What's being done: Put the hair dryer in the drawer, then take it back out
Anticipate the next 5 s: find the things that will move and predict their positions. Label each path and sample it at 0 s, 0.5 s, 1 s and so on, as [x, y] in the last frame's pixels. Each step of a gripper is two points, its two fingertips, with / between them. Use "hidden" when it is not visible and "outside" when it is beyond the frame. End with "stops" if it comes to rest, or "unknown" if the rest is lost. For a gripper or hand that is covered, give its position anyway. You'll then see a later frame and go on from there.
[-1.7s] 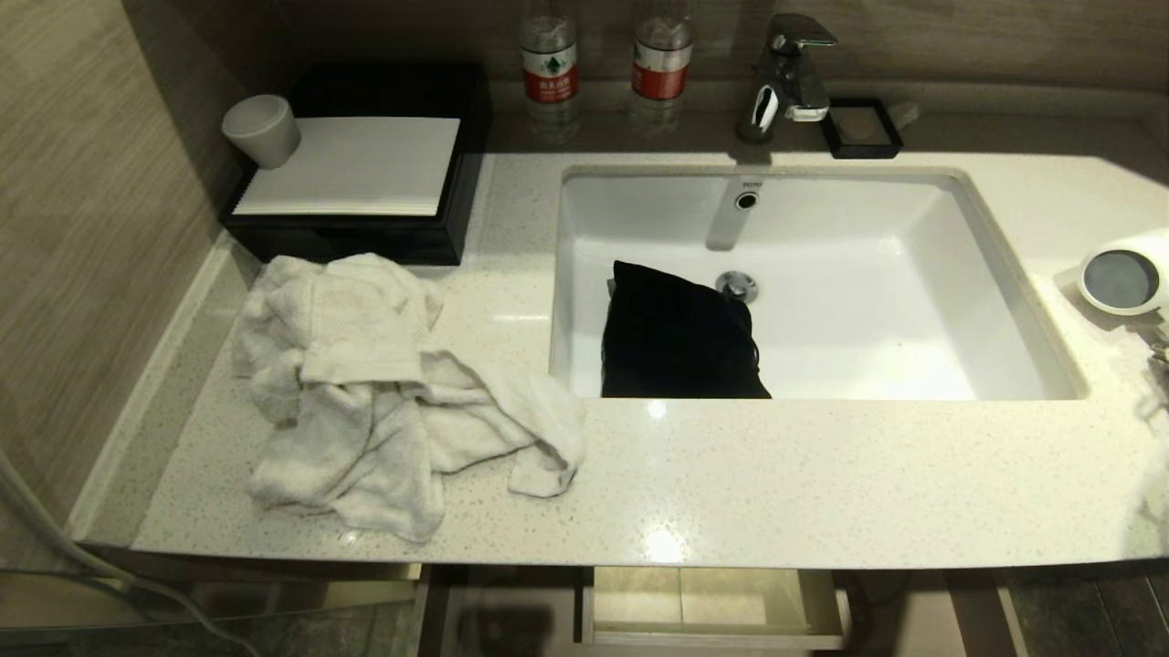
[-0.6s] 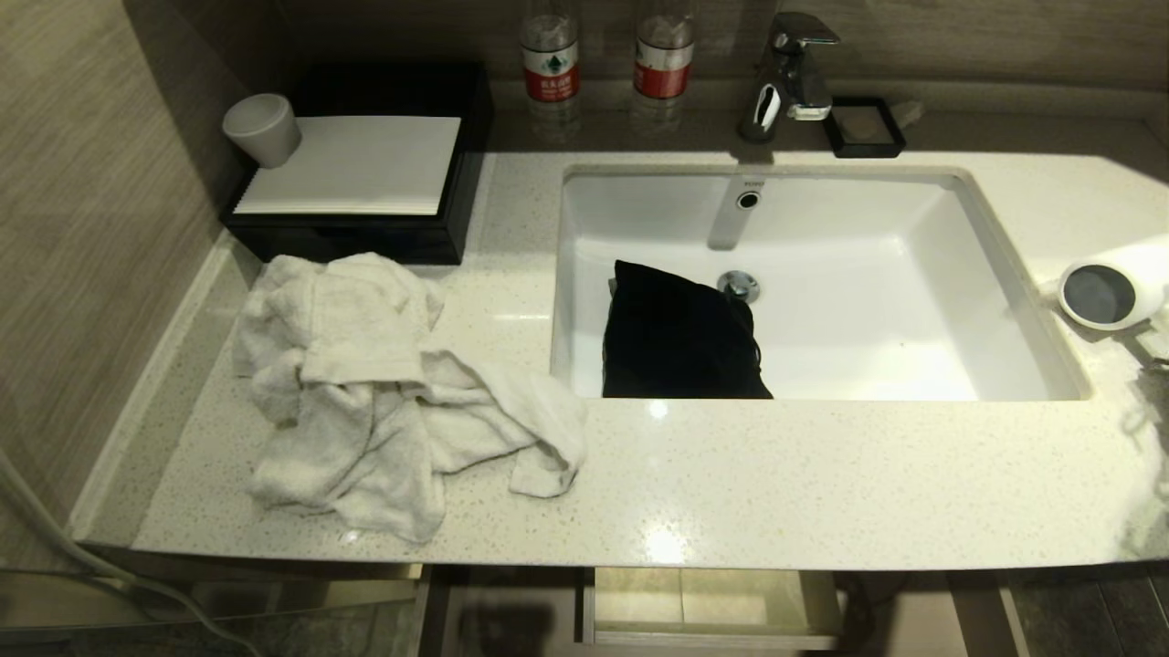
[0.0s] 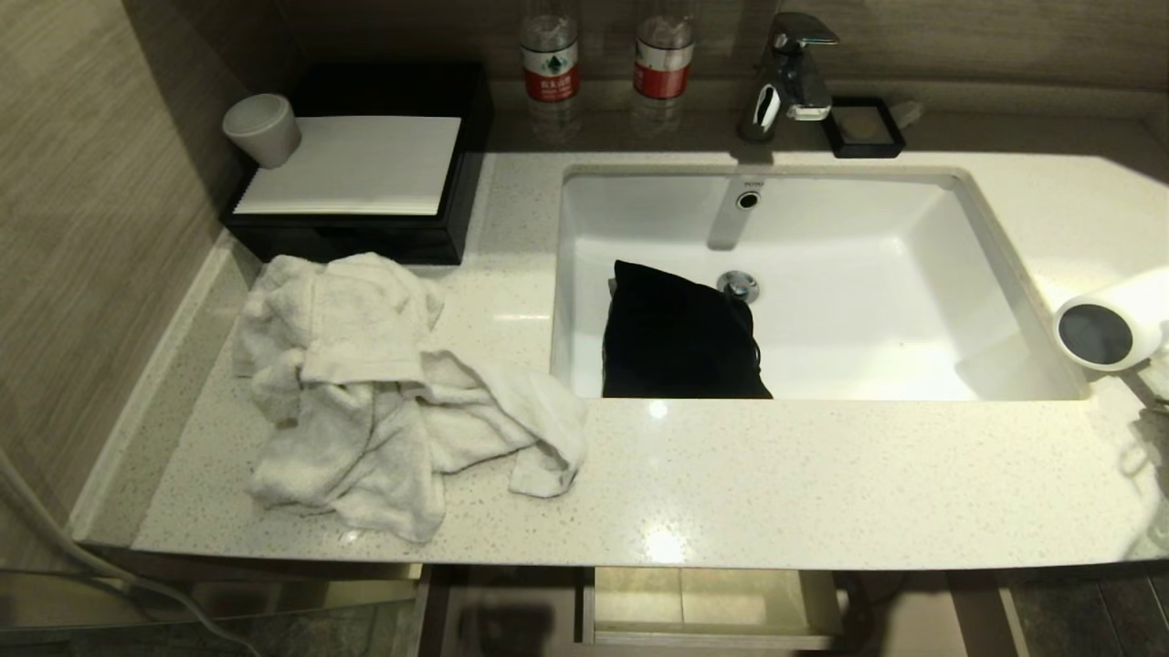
robot's right gripper: outside outside [1159, 416]/outside [1156, 438]/outside [1164, 450]/outside outside outside outside outside outside [1162, 411]/outside

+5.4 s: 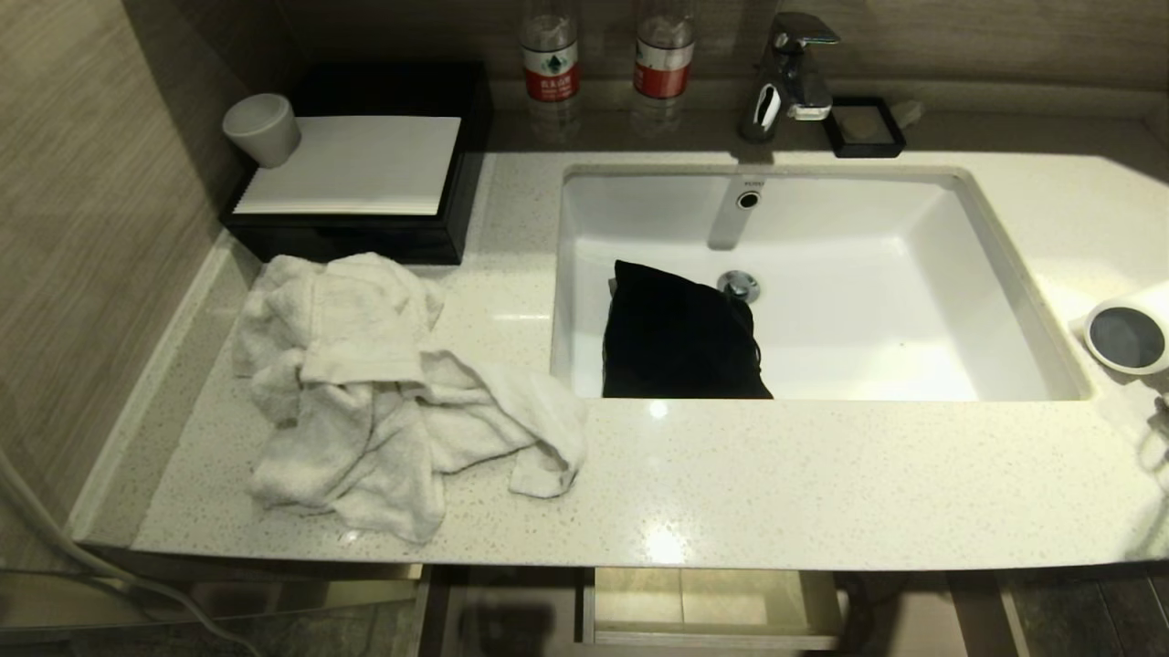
white hair dryer: [1156, 350] [1160, 349] [1162, 350] [1165, 358] [1165, 387] [1165, 394] [1165, 401] [1165, 409] [1165, 419] [1161, 430] [1158, 440]
light wooden drawer: [712, 617] [712, 617] [712, 598] [708, 567] [703, 529] [704, 514] [705, 499] [708, 487] [717, 482] [722, 475] [726, 468]

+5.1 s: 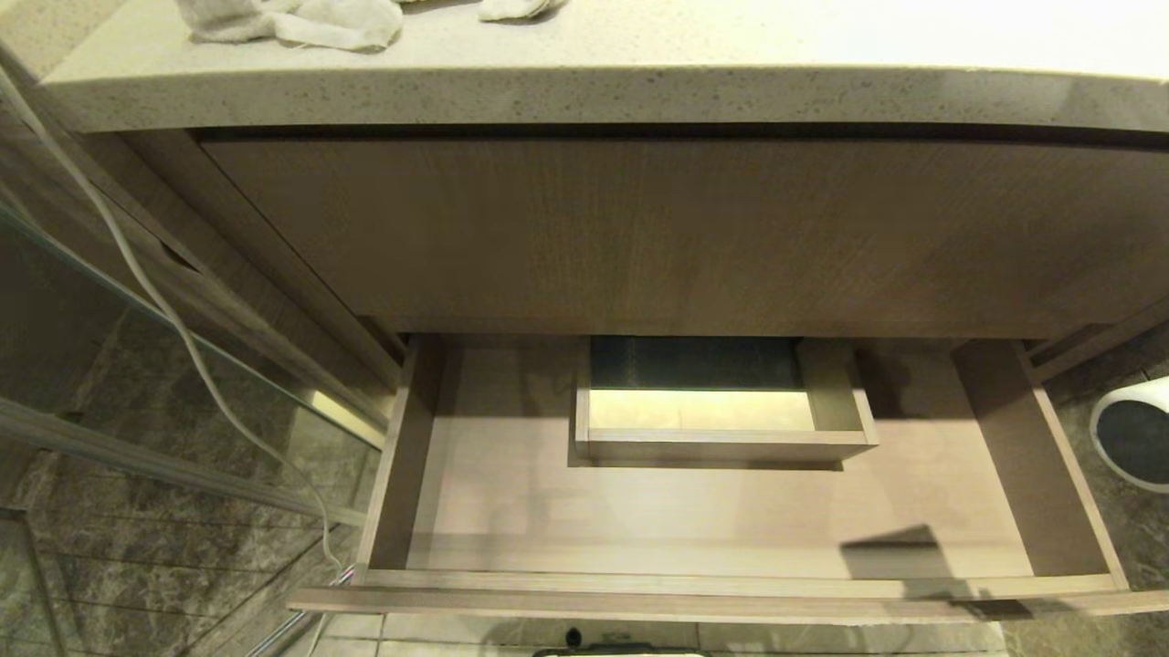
white hair dryer: [1158, 442] [1156, 451] [1153, 460] [1150, 469] [1139, 455] [1123, 429] [1085, 424] [1046, 420] [1012, 407] [996, 400] [977, 401]
robot's right gripper: outside outside outside outside [1153, 555]/outside [1100, 472]/[1134, 464] [1039, 427]/[1068, 421] [1006, 428]/[1033, 422] [975, 412]/[1000, 404] [960, 398]/[985, 388] [949, 400]/[989, 381]

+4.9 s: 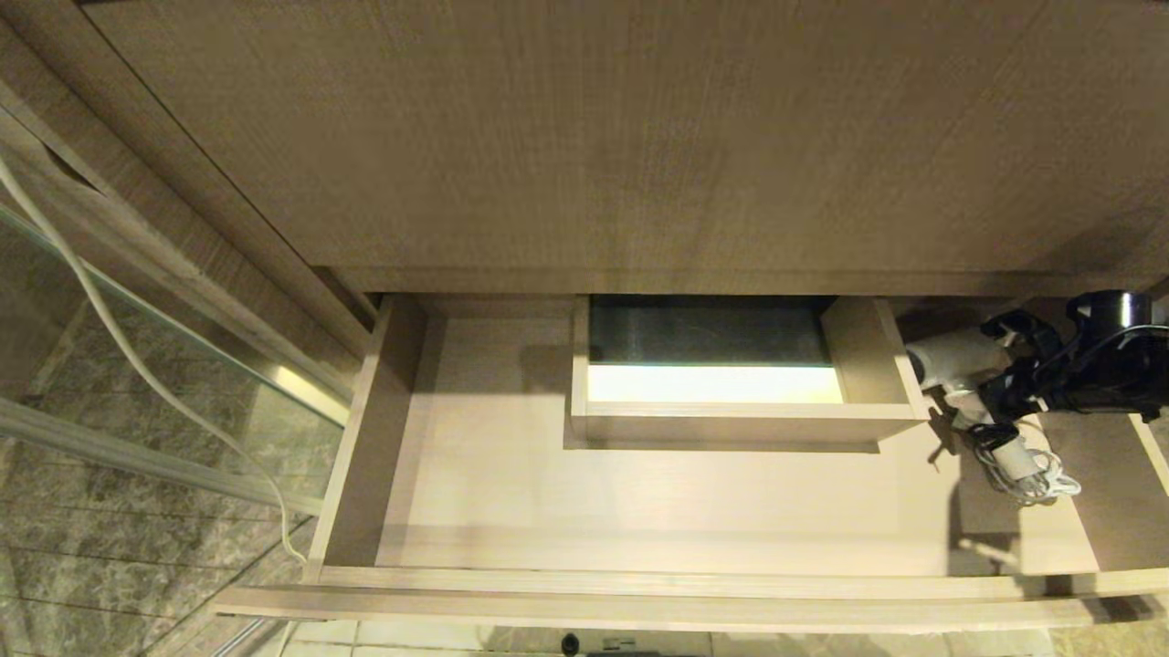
white hair dryer: [977, 401] [977, 401] [977, 401] [977, 401] [977, 401] [977, 401] [977, 401] [955, 351] [935, 307] hidden hidden
light wooden drawer: [731, 447] [731, 447] [731, 447] [731, 447] [731, 447] [731, 447] [731, 447] [729, 393] [727, 338] [723, 274] [723, 270]
robot's right gripper: [950, 402]/[987, 385] [967, 391]/[1023, 369] [1072, 414]/[1086, 411] [1165, 568]/[1167, 567] outside outside [1132, 642]/[1135, 641] [1127, 592]/[1130, 591] [1110, 418]/[1113, 418] [1113, 455]/[1116, 454] outside

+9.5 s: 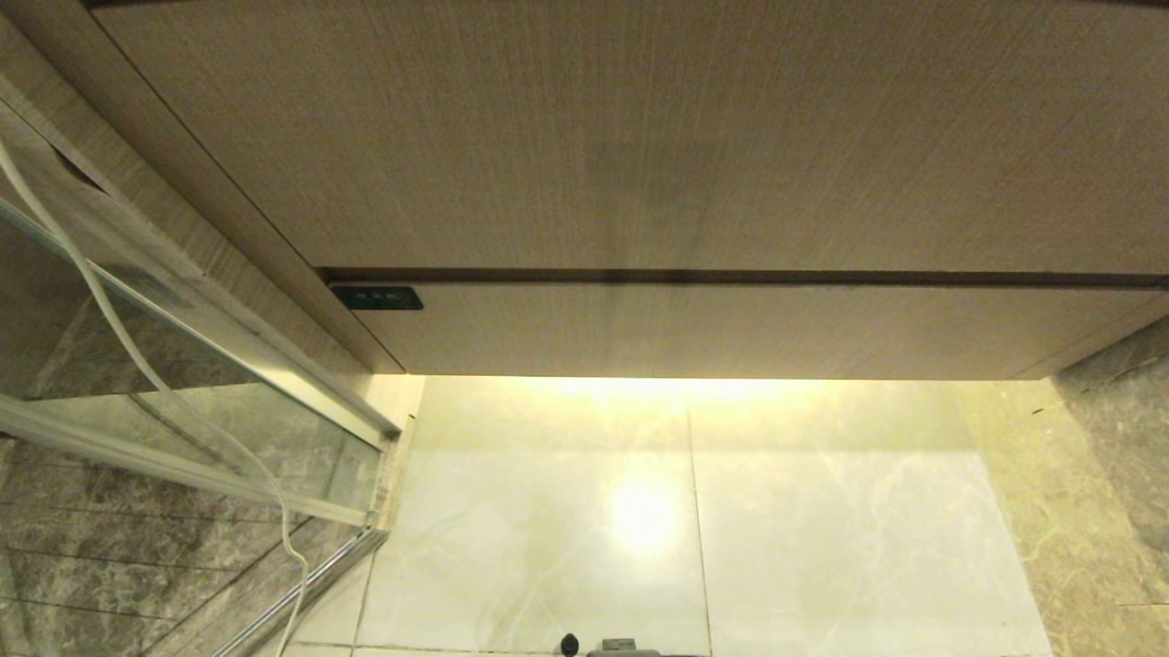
robot's right gripper: outside outside [1039, 426]/[1041, 425] [1069, 479]/[1071, 477] [1061, 467]/[1063, 464] [995, 471]/[997, 468] [964, 513]/[991, 442] [936, 511]/[968, 410] [869, 442]/[898, 345] [845, 403]/[873, 313] [838, 379]/[867, 292]

